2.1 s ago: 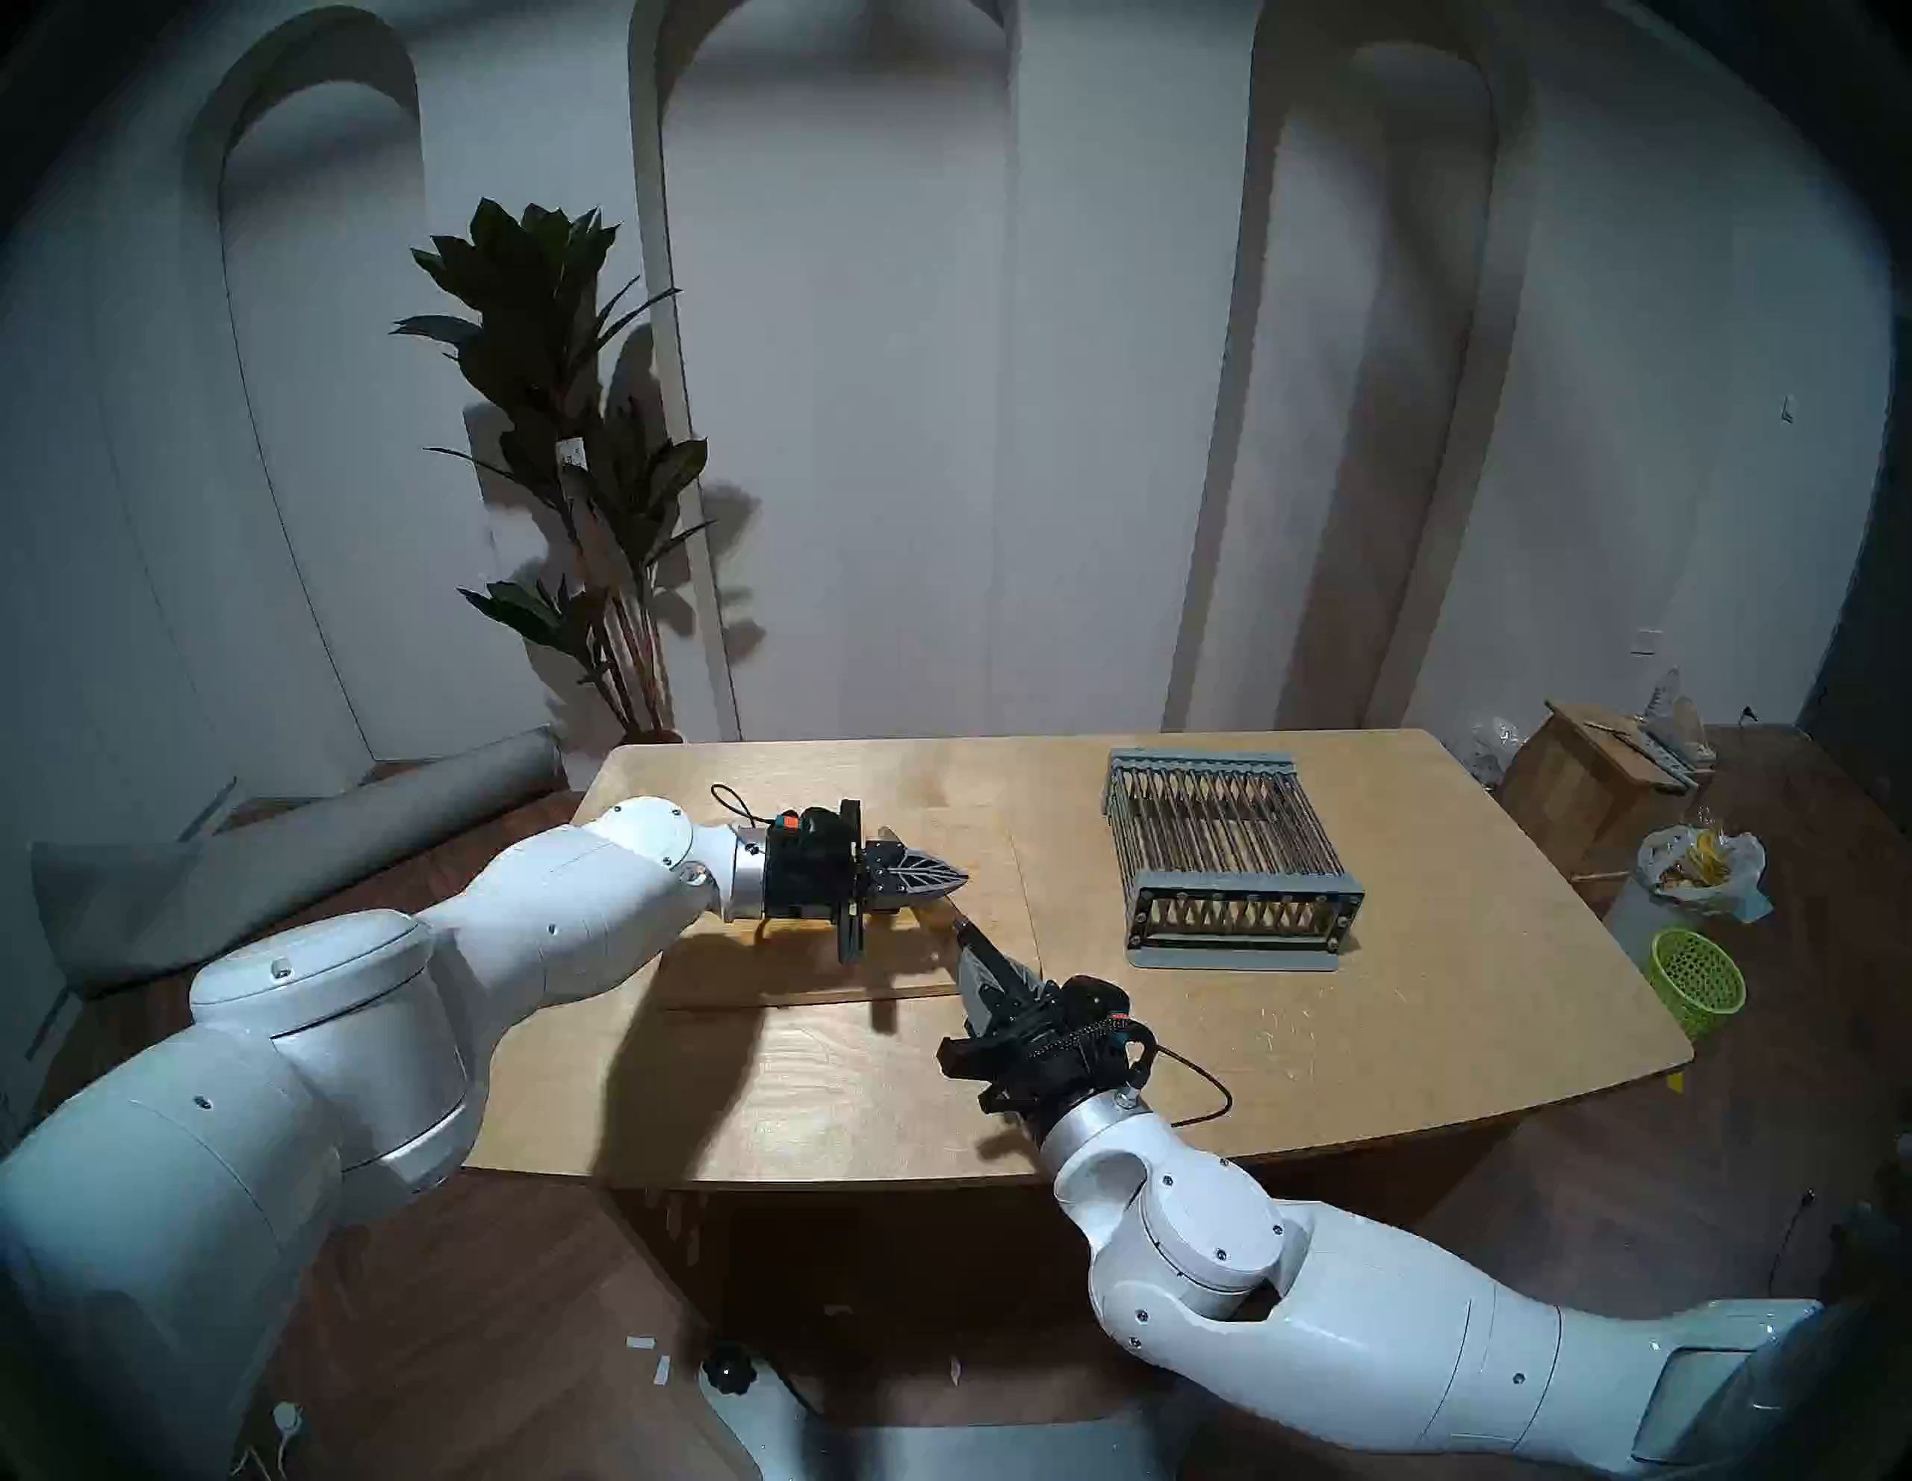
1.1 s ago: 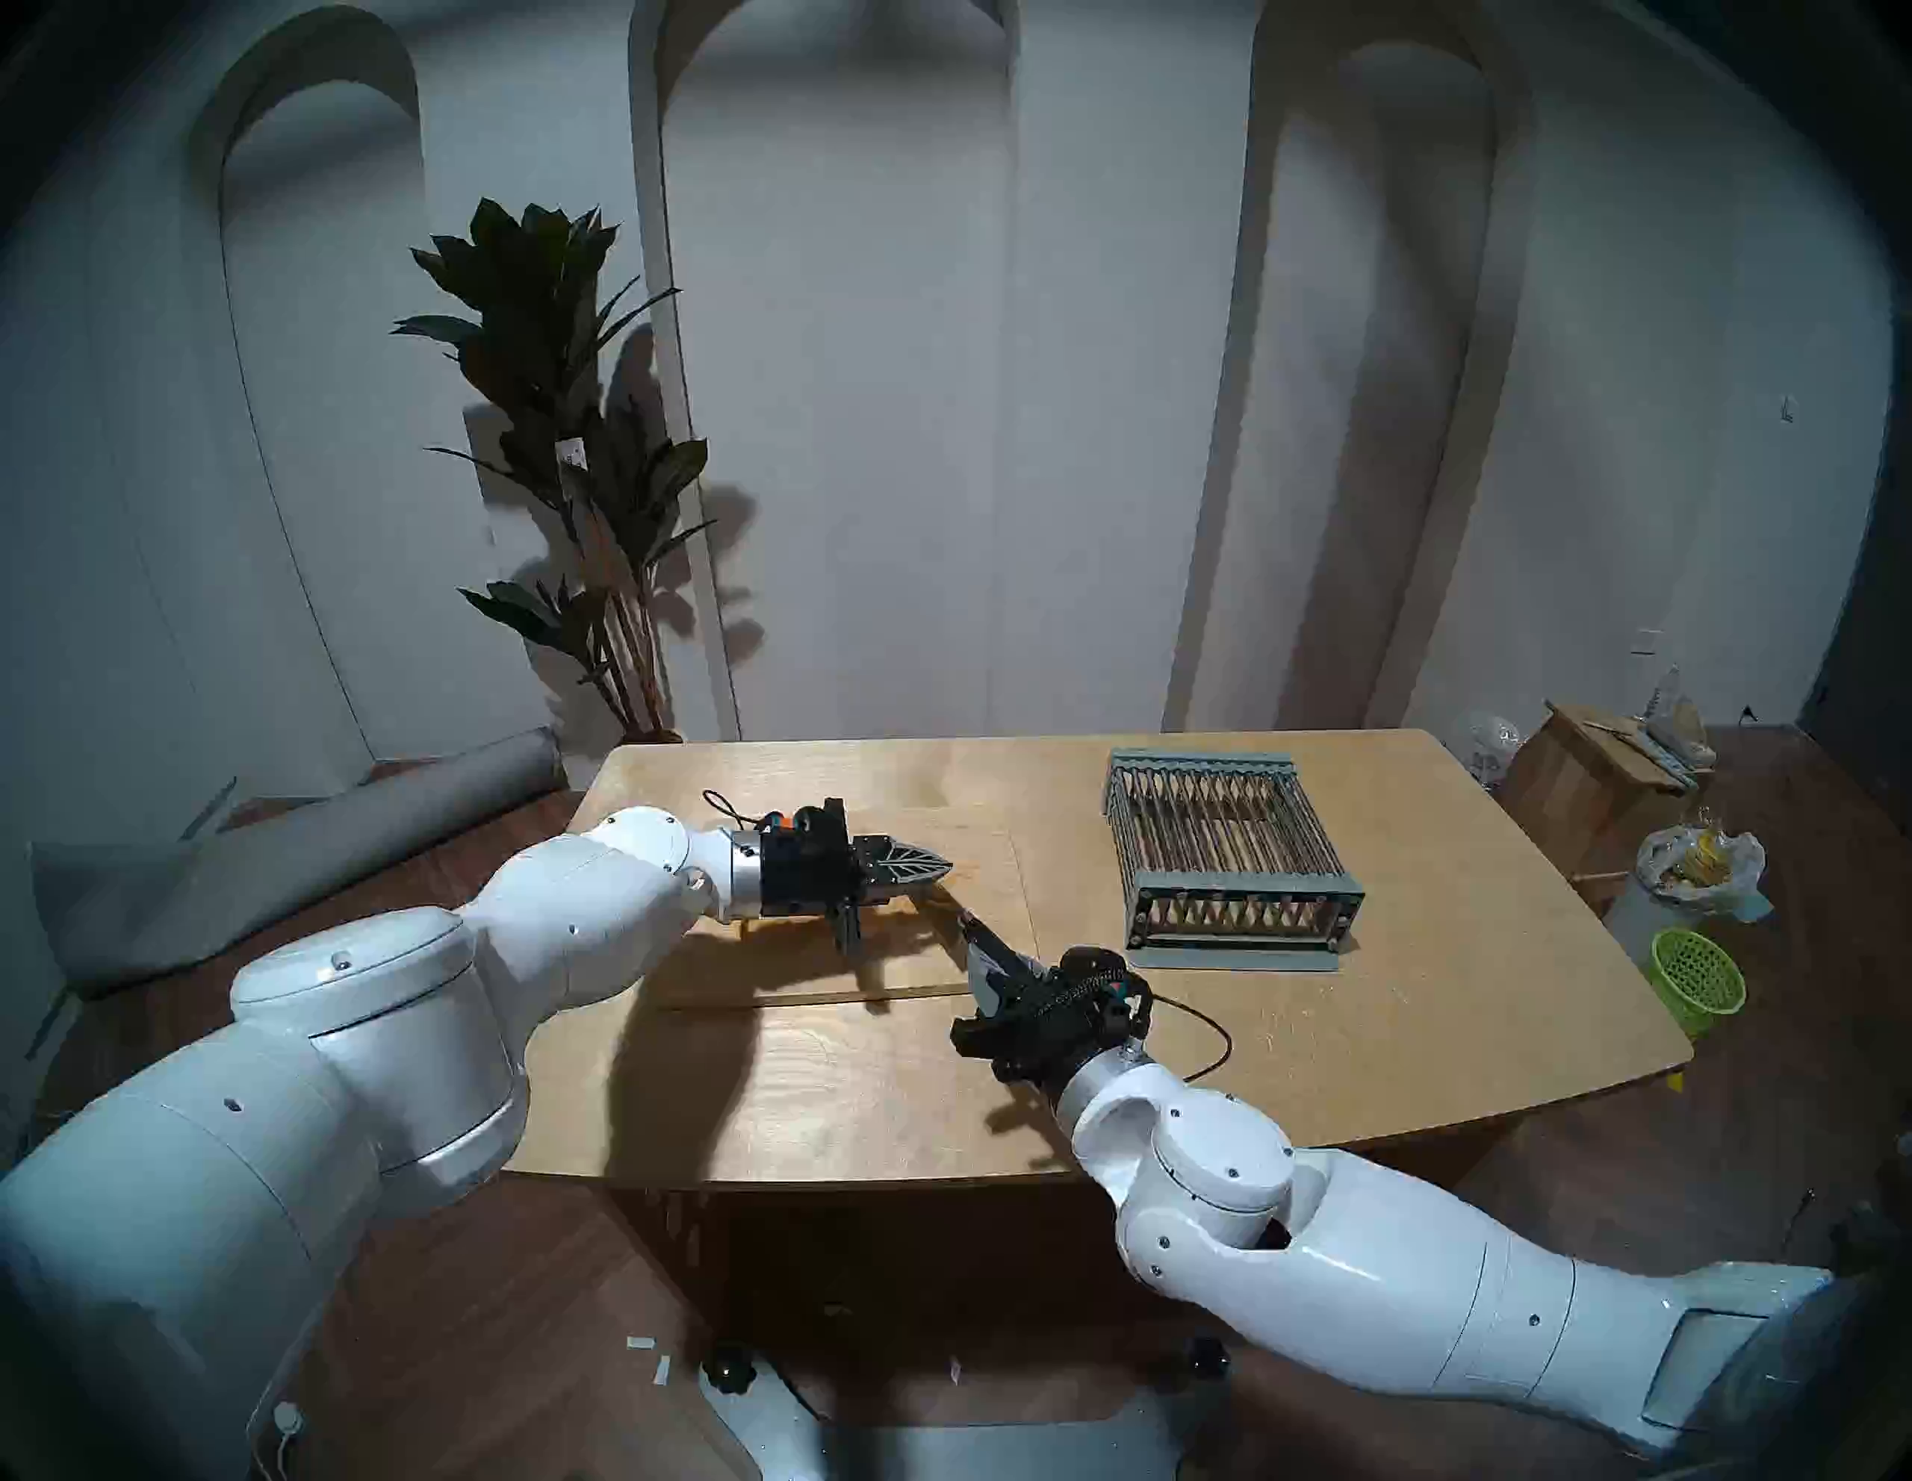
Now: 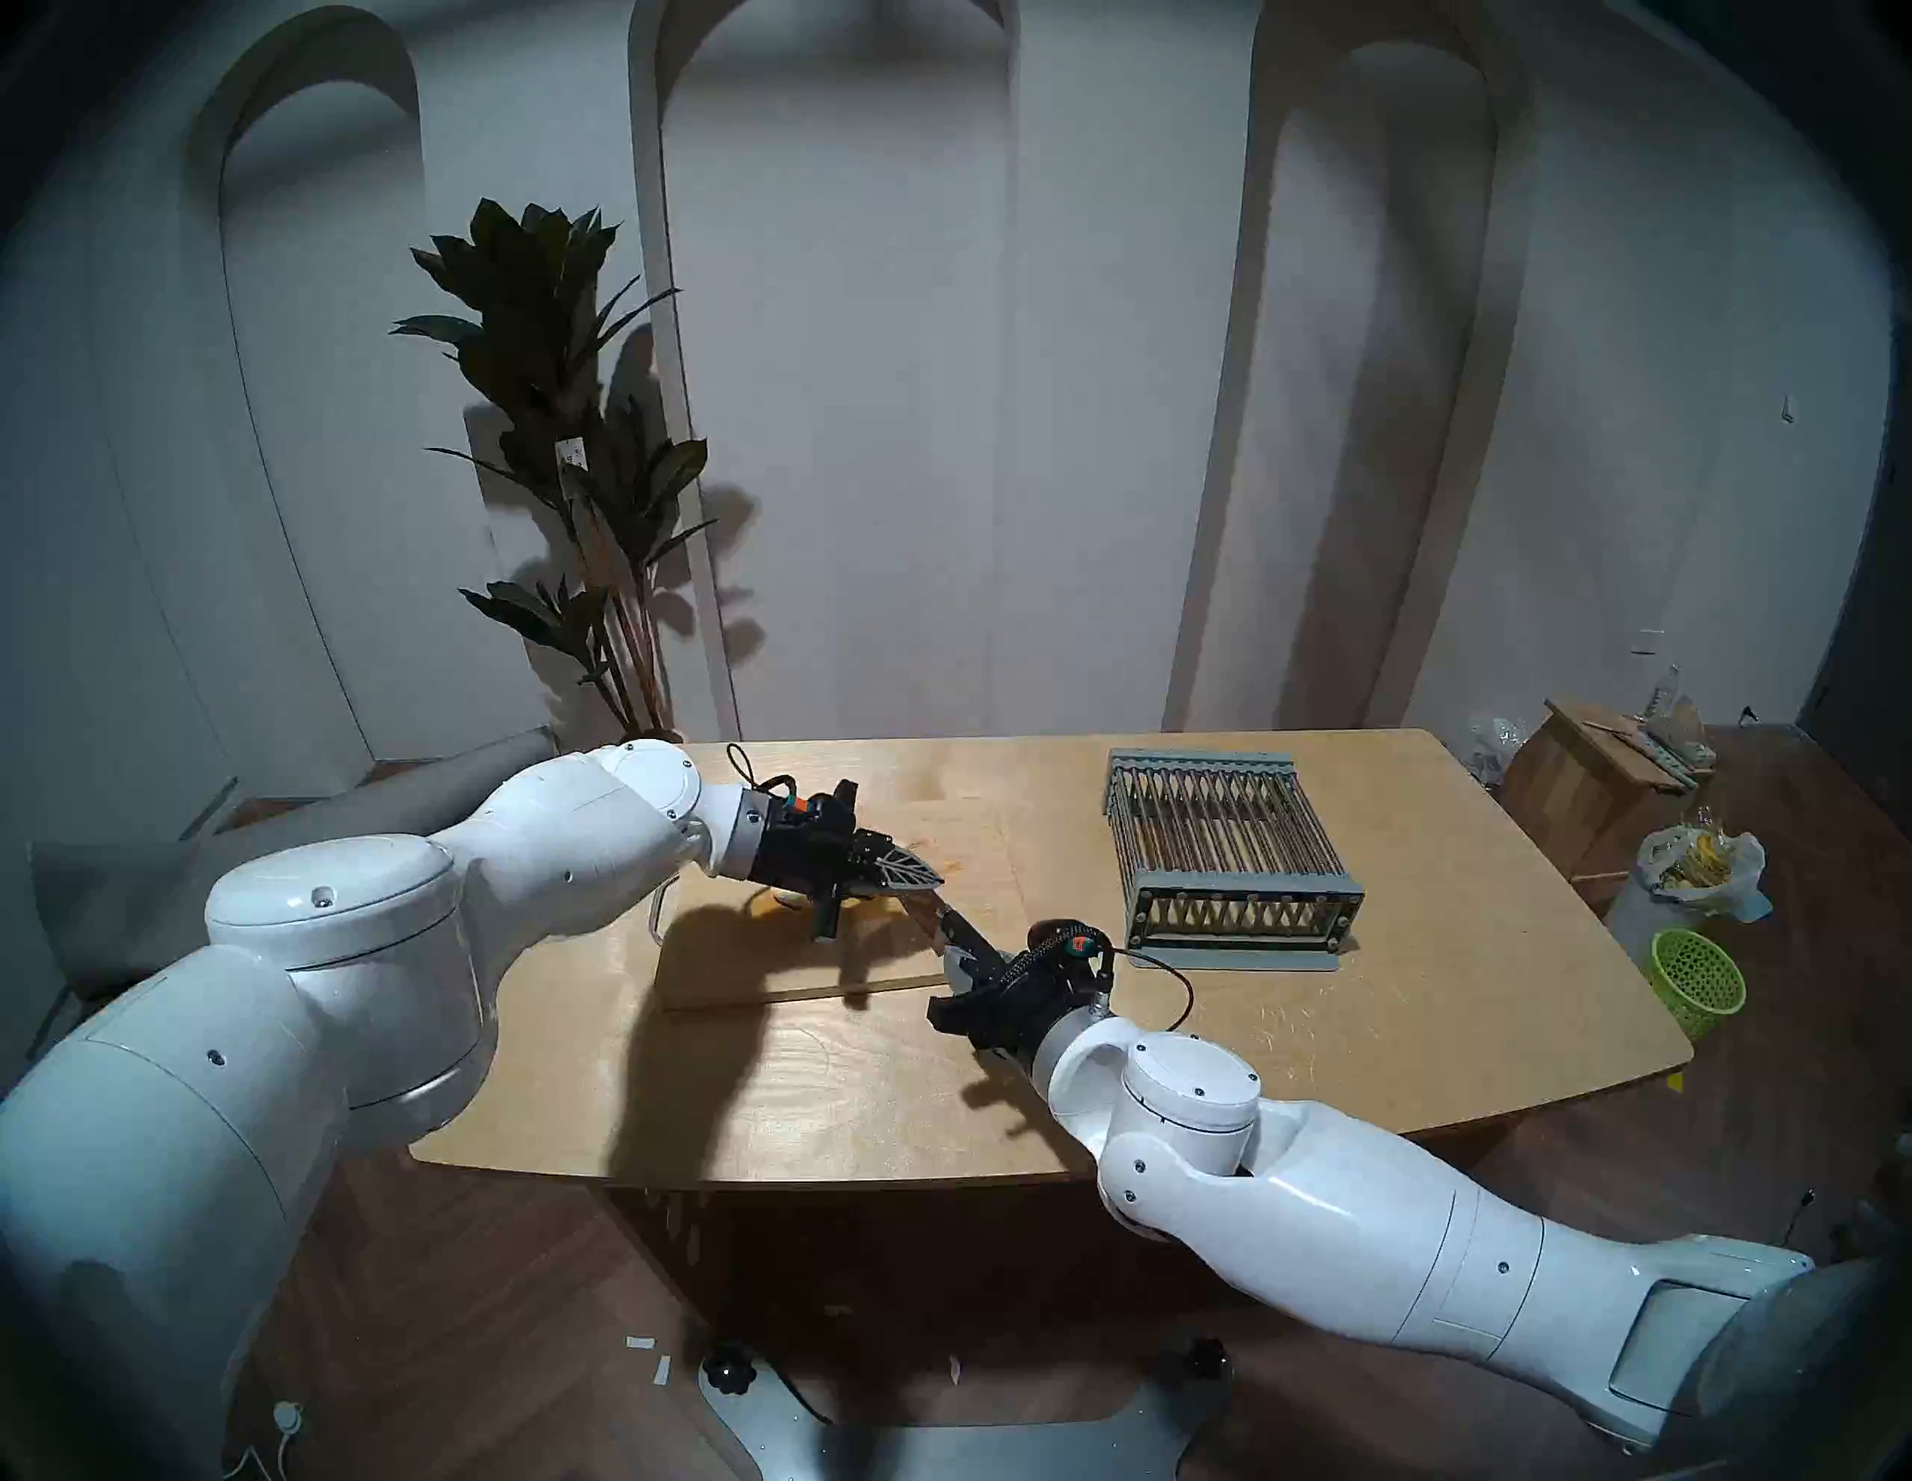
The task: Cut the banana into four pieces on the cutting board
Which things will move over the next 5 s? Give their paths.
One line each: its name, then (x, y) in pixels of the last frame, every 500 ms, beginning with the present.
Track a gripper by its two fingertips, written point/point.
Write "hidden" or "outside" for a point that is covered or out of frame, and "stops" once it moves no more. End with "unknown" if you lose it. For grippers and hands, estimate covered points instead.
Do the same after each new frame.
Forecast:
kitchen knife with black handle: (947, 920) (920, 902) (890, 902) (884, 873) (878, 845) (943, 823) (981, 801) (1010, 809) (1040, 865) (1037, 885) (1019, 862)
robot's left gripper: (930, 890)/(929, 892) (916, 825)/(917, 827) (906, 818)/(906, 820) (891, 726)/(891, 727) (864, 667)/(865, 668) (793, 585)/(794, 586) (654, 595)/(717, 610) (605, 616)/(674, 630) (591, 607)/(662, 618) (551, 595)/(626, 601) (529, 595)/(606, 597)
robot's right gripper: (955, 953)/(935, 955) (957, 928)/(940, 921) (895, 940)/(881, 927) (861, 946)/(841, 944) (911, 903)/(889, 906) (972, 887)/(950, 888) (998, 860)/(978, 859) (1020, 856)/(1002, 850) (1055, 932)/(1040, 921) (1035, 934)/(1024, 919) (1014, 909)/(1007, 891)

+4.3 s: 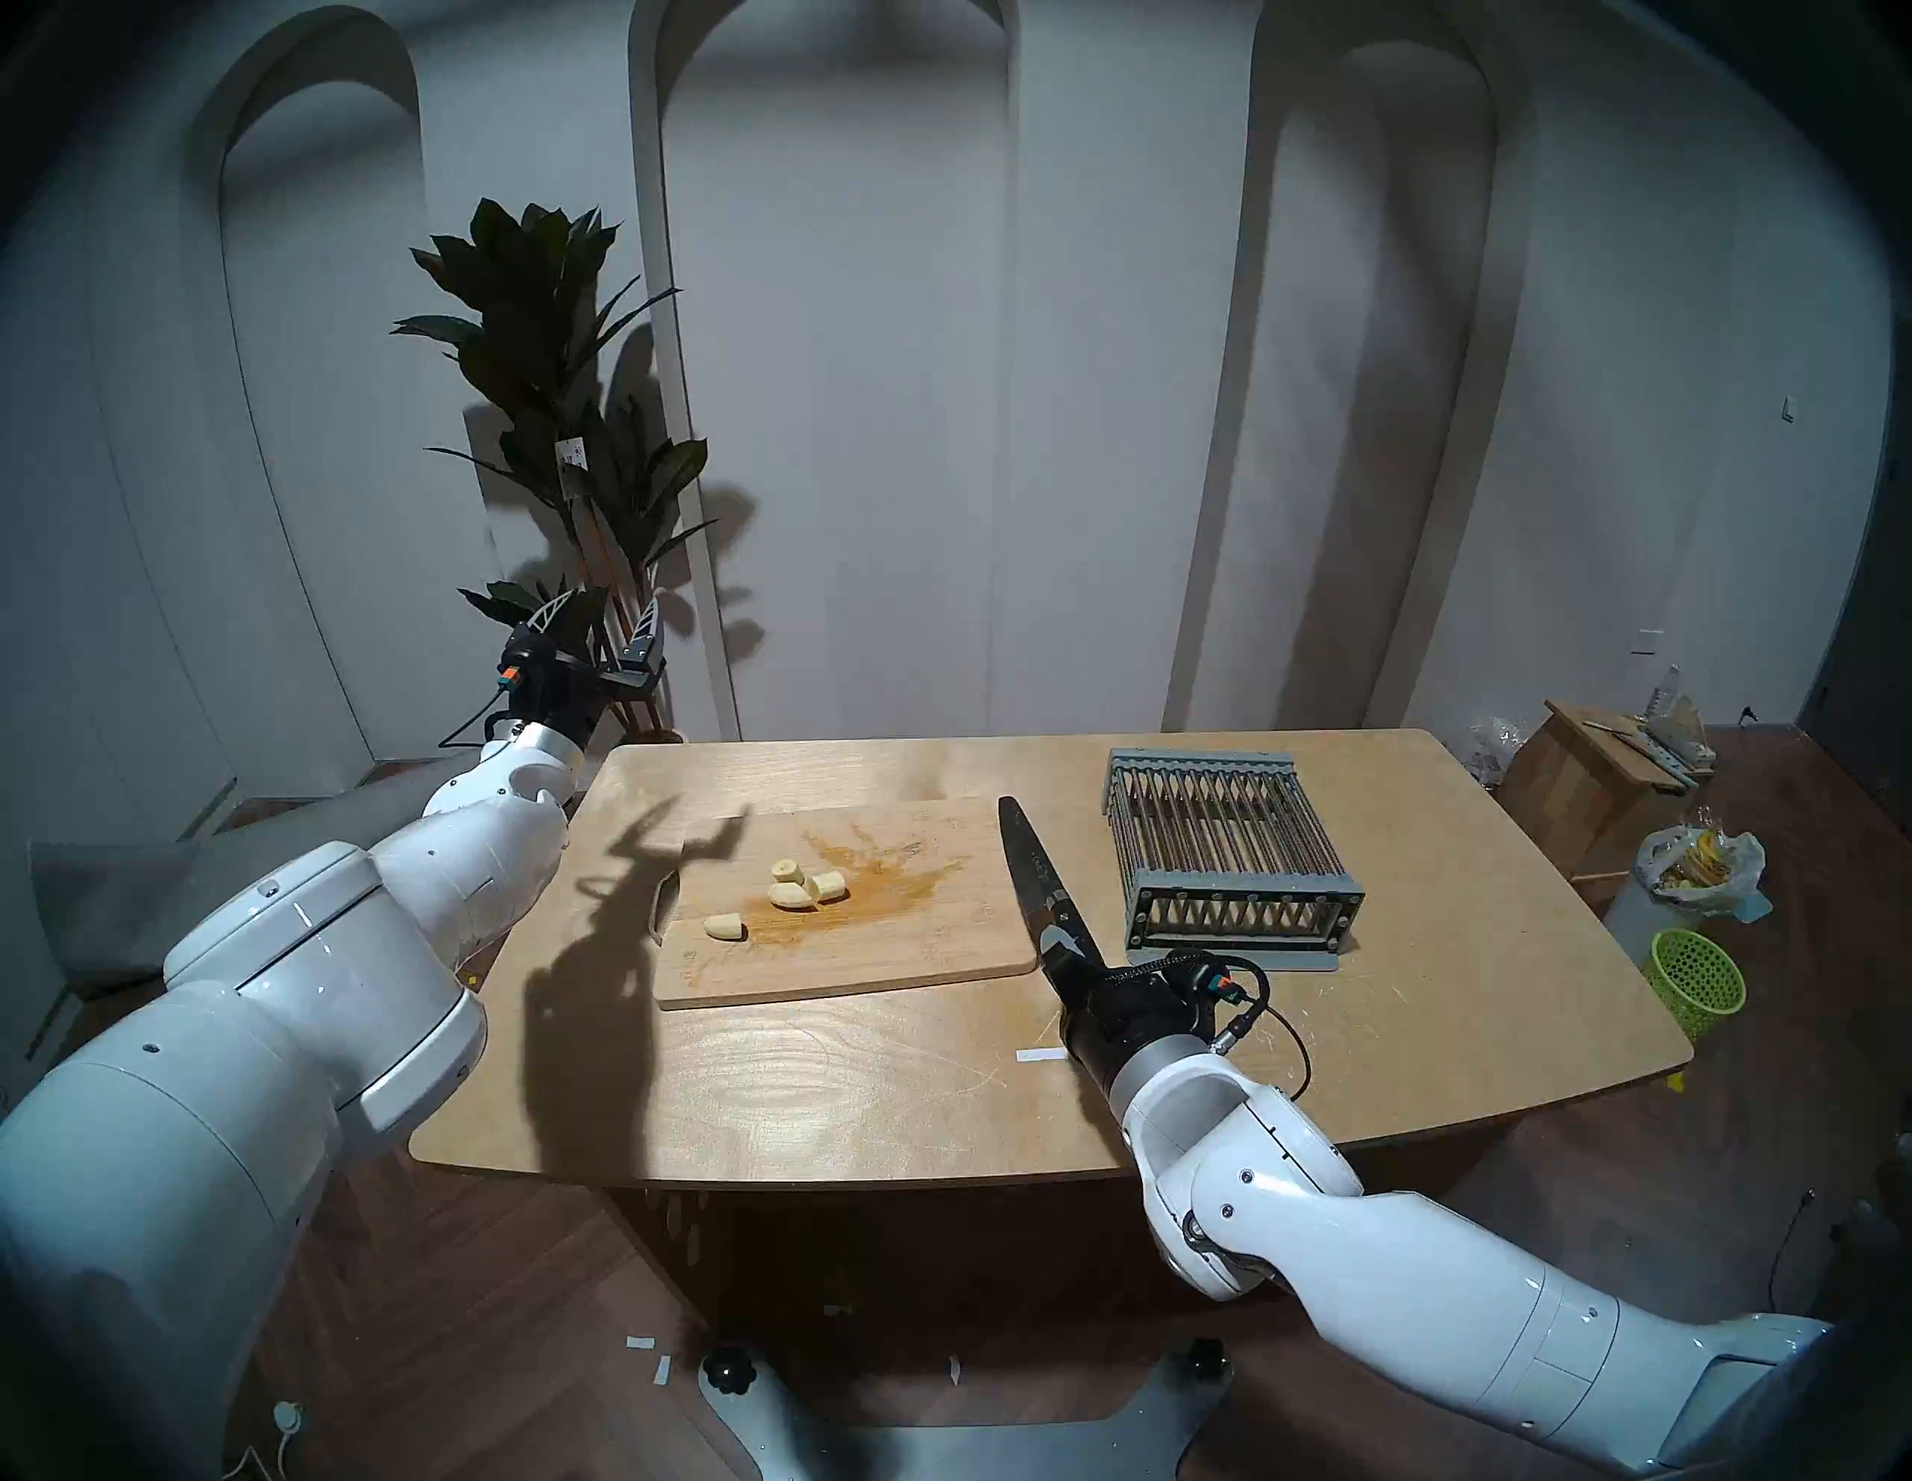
kitchen knife with black handle: (1046, 896) (1025, 869) (1010, 851) (1001, 865) (992, 879) (983, 893) (981, 893) (979, 893) stops
robot's left gripper: (563, 597)/(636, 604) (538, 595)/(614, 599) (521, 595)/(599, 595) (520, 596)/(599, 594) (515, 598)/(595, 594) (506, 600)/(588, 594) (498, 602)/(581, 594) (492, 606)/(575, 596) (486, 613)/(569, 602) stops
robot's right gripper: (1045, 944)/(1033, 930) (1022, 917)/(1014, 901) (1002, 898)/(998, 880) (983, 905)/(980, 886) (976, 911)/(975, 891) (970, 920)/(970, 901) (972, 922)/(971, 901) (971, 919)/(969, 899) (993, 953)/(981, 876) (990, 980)/(966, 901) (966, 997)/(928, 919)

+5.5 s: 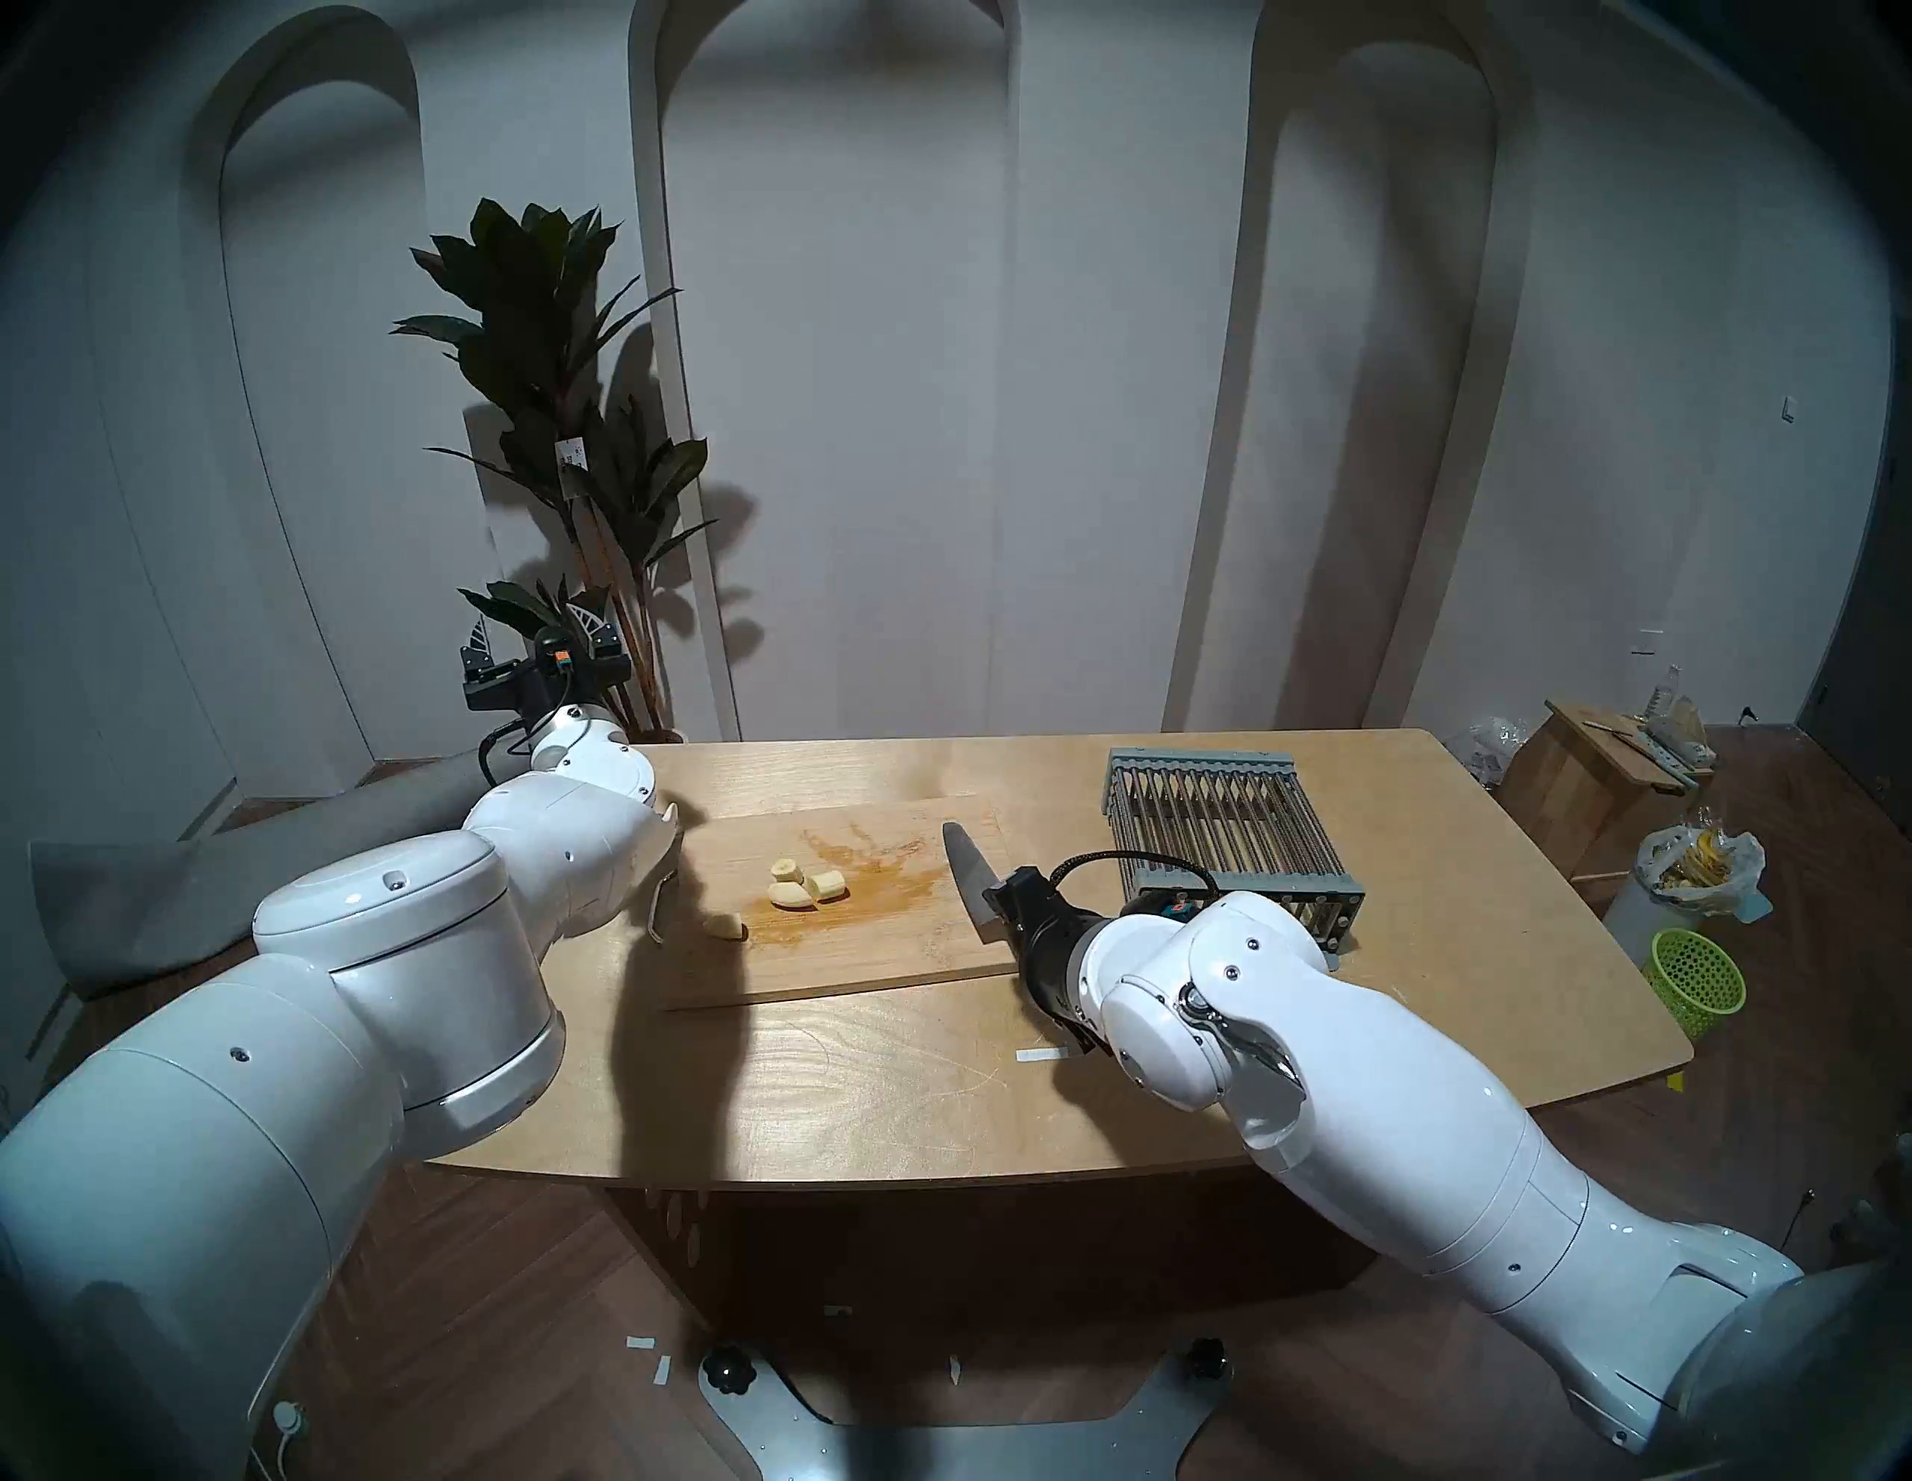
robot's left gripper: (466, 625)/(549, 613) (455, 625)/(537, 613) (447, 629)/(528, 616) (441, 633)/(521, 619) (434, 634)/(513, 621) (430, 635)/(508, 621) (427, 637)/(505, 623) (407, 639)/(486, 628) (362, 633)/(443, 621) (377, 598)/(459, 581) (398, 600)/(480, 584)
robot's right gripper: (1023, 989)/(979, 910) (1065, 1000)/(1015, 923) (1065, 1002)/(1012, 930) (1018, 987)/(961, 918) (998, 994)/(937, 928) (1009, 967)/(944, 901) (1070, 879)/(996, 817) (1157, 815)/(1074, 764) (1230, 774)/(1143, 732) (1294, 739)/(1202, 707) (1359, 690)/(1261, 668)

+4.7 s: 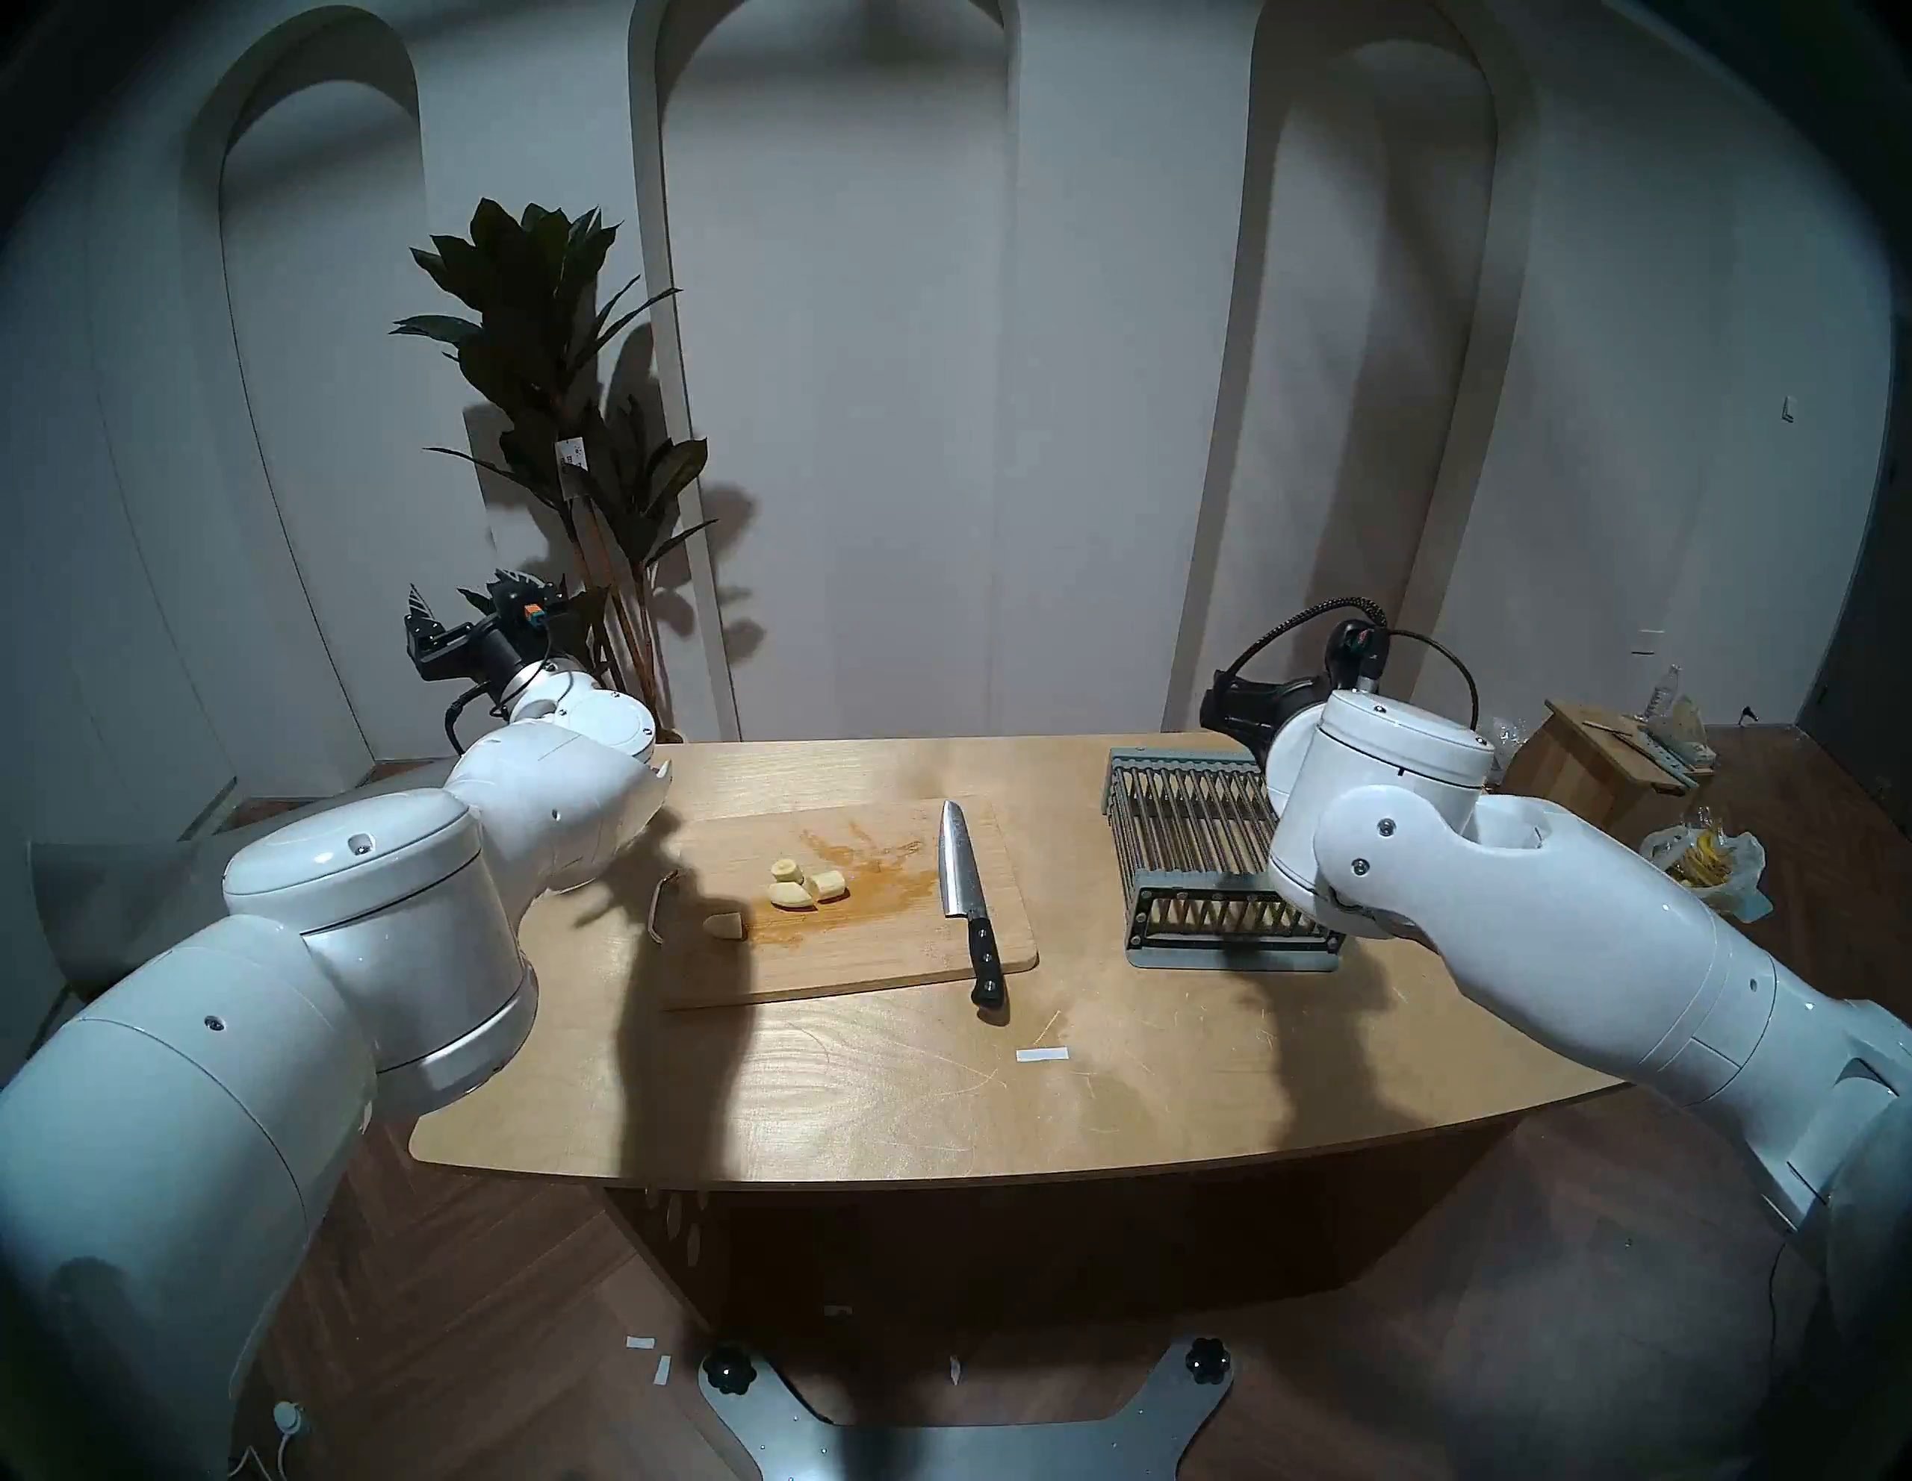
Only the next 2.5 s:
robot's left gripper: (397, 594)/(479, 576) (392, 605)/(475, 592) (397, 604)/(482, 601) (443, 588)/(528, 591) (497, 606)/(582, 613) (457, 611)/(544, 611)
robot's right gripper: (1324, 717)/(1229, 689) (1376, 677)/(1278, 659) (1402, 664)/(1302, 654) (1408, 672)/(1308, 669) (1406, 684)/(1307, 686) (1372, 752)/(1275, 761)

